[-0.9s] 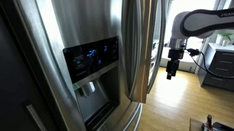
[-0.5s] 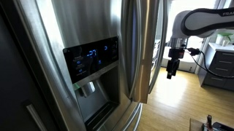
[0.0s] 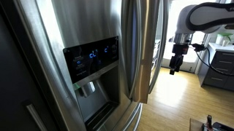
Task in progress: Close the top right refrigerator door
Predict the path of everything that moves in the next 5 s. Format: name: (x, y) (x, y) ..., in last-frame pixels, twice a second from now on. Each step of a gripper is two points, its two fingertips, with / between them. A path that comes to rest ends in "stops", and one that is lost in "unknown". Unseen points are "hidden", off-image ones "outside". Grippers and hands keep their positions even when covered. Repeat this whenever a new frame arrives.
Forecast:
stainless steel refrigerator door: (152, 47) (152, 47) (152, 47) (152, 47) (151, 46) (146, 46) (141, 45) (138, 44) stops
gripper: (176, 72)/(171, 75) (191, 60)/(183, 62) (181, 53)/(172, 51) (169, 55)/(160, 51) (162, 58)/(154, 52) (156, 57)/(149, 50) (148, 56)/(141, 49) (143, 55)/(136, 49) (152, 59)/(143, 55) (168, 56)/(157, 53) (179, 45)/(170, 44)

